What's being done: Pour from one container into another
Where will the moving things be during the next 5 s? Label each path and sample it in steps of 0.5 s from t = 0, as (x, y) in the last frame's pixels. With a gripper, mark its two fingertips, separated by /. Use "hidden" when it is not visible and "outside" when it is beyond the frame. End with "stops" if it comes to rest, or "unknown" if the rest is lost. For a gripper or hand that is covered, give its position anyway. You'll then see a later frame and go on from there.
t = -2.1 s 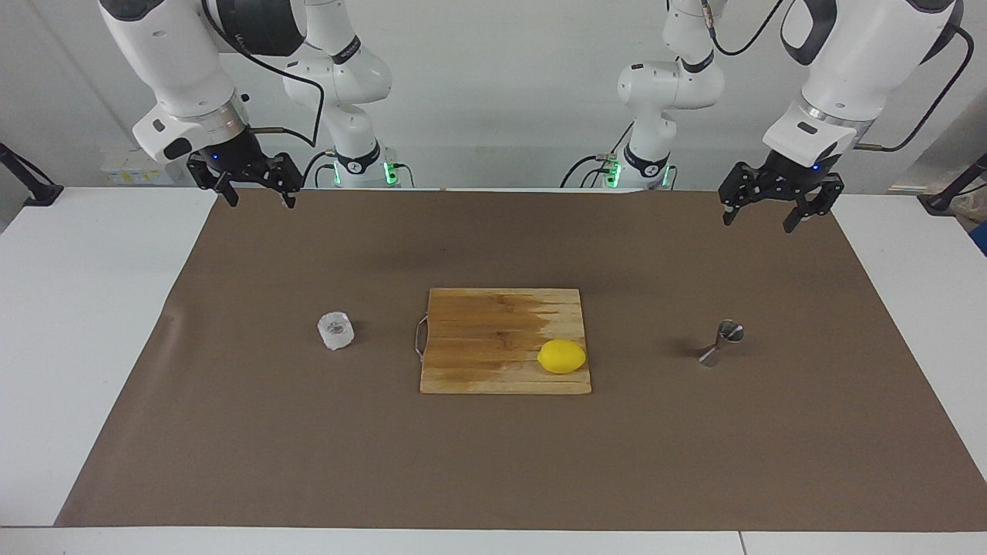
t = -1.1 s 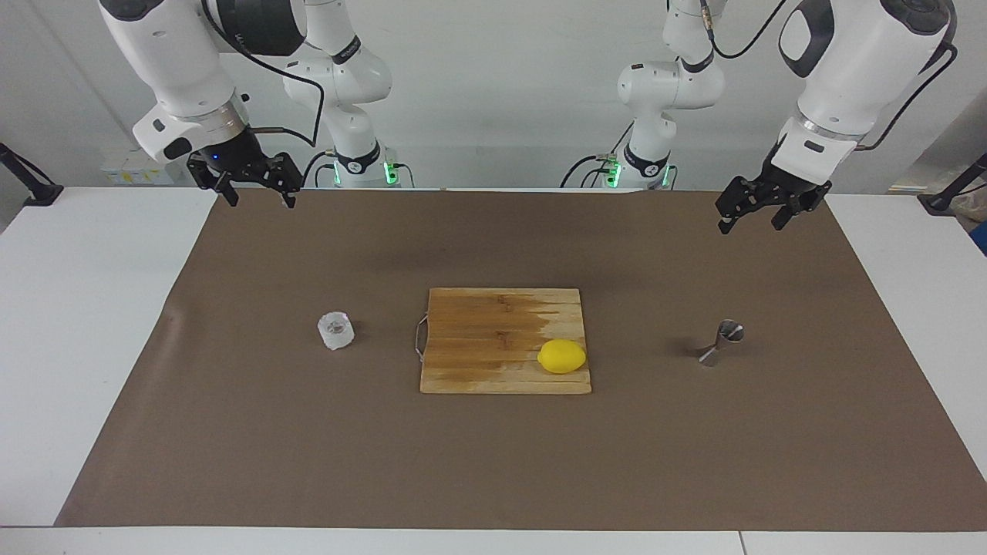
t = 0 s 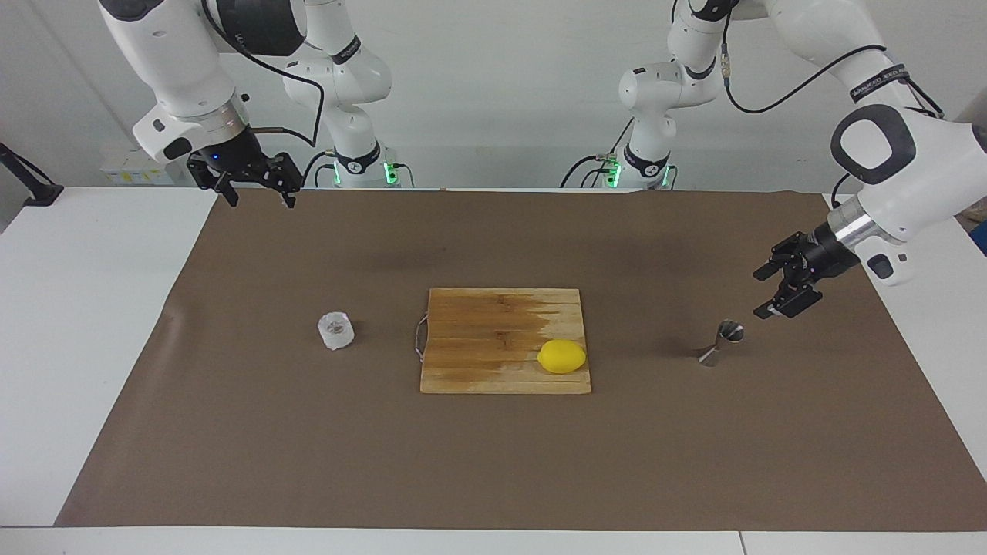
metal jigger: (720, 342) (720, 342) (720, 342) (720, 342) (720, 342) (720, 342) (698, 315) (609, 295) (557, 299) (525, 318) (501, 324)
robot's left gripper: (763, 315)/(760, 280) (794, 362)/(772, 320) (767, 373)/(743, 334) (741, 368)/(718, 329) (729, 364)/(708, 329) (723, 351)/(717, 342) (700, 323)/(695, 314) (610, 306)/(605, 297) (558, 310)/(553, 302) (522, 329)/(516, 321) (505, 335)/(498, 329)

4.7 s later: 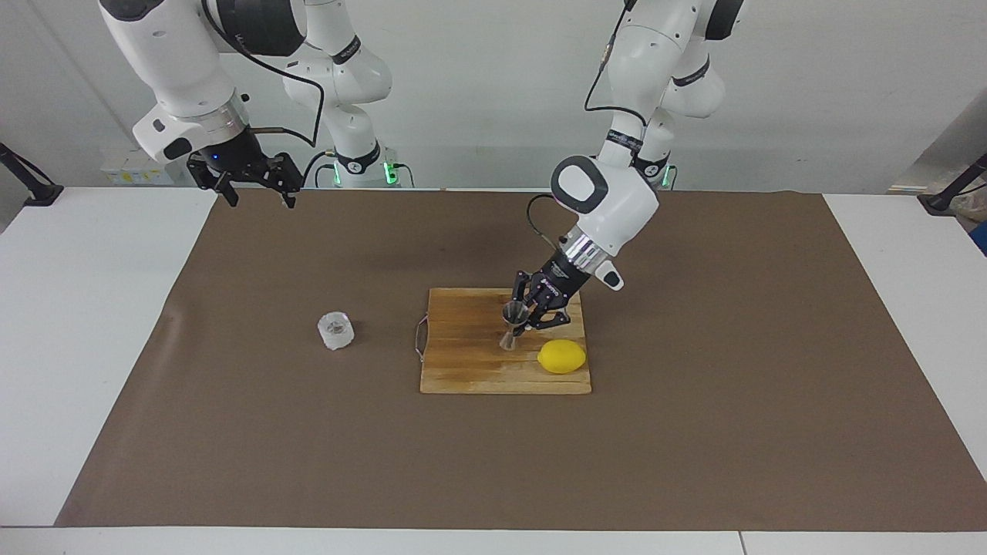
metal jigger: (512, 325) (492, 322) stops
robot's left gripper: (516, 336)/(510, 329) (497, 331)/(491, 324) (510, 338)/(486, 312) (516, 333)/(492, 302) (515, 317)/(504, 293) (519, 307)/(522, 292) (555, 294)/(585, 284) (638, 267)/(683, 265) (729, 243)/(777, 241) (752, 219)/(804, 215) (749, 220)/(800, 216)
robot's right gripper: (237, 202)/(290, 204) (237, 202)/(290, 204) (237, 202)/(290, 204) (237, 202)/(290, 204) (237, 201)/(291, 203) (239, 202)/(293, 199) (228, 223)/(276, 197) (264, 271)/(288, 230) (297, 331)/(312, 292) (330, 355)/(342, 318) (347, 354)/(353, 331)

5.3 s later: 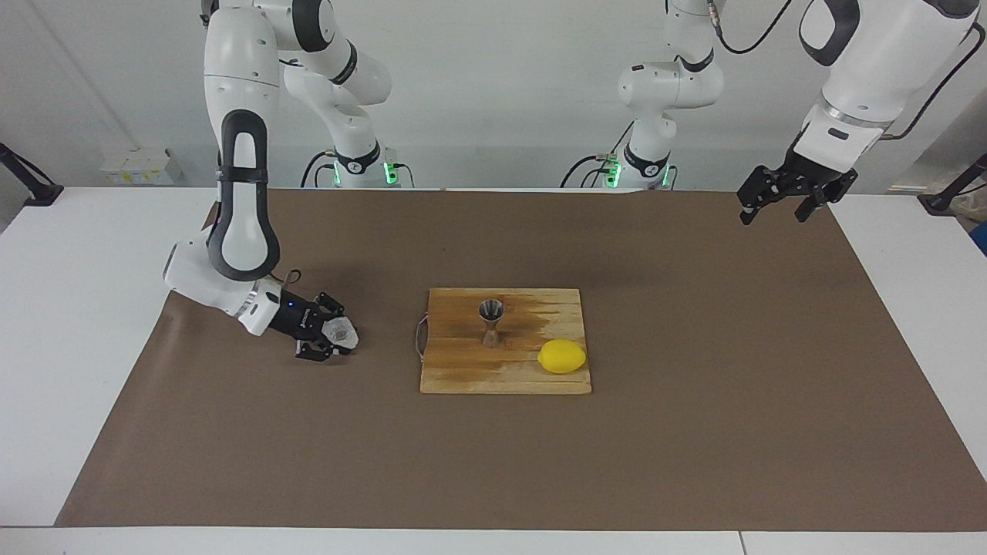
small translucent white cup: (339, 333) (406, 319) (446, 292) (455, 288) (464, 285) (462, 280) (460, 283) (463, 284) stops
robot's right gripper: (350, 353)/(356, 334) (414, 341)/(421, 320) (448, 313)/(457, 292) (451, 309)/(463, 291) (456, 305)/(467, 288) (451, 300)/(461, 283) (453, 307)/(461, 290) (456, 305)/(463, 290) (456, 306)/(462, 291) (458, 306)/(464, 291) (465, 308)/(471, 292)

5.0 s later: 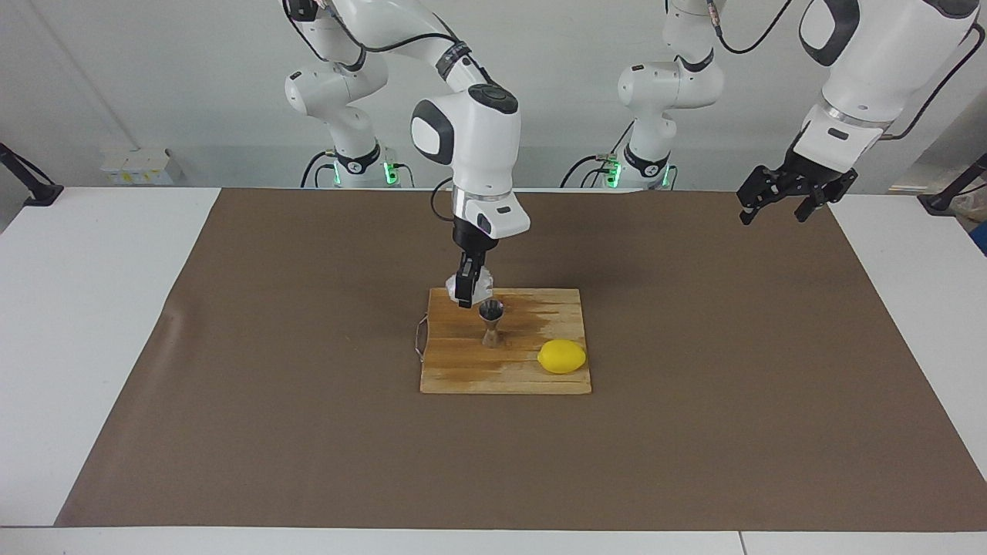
small translucent white cup: (470, 285) (479, 281) (471, 281) (415, 308) (352, 323) (342, 326) stops
robot's left gripper: (749, 220)/(800, 216) (749, 220)/(800, 216) (749, 220)/(800, 216) (749, 220)/(800, 216) (747, 217)/(798, 214) (721, 214)/(773, 213) (729, 218)/(783, 219) stops
robot's right gripper: (465, 308)/(471, 292) (475, 303)/(482, 287) (466, 305)/(474, 286) (418, 332)/(426, 312) (355, 343)/(364, 324) (352, 348)/(359, 329) (340, 357)/(353, 324) (324, 326)/(343, 287) (307, 314)/(339, 282) (270, 267)/(317, 254) (240, 202)/(292, 198)

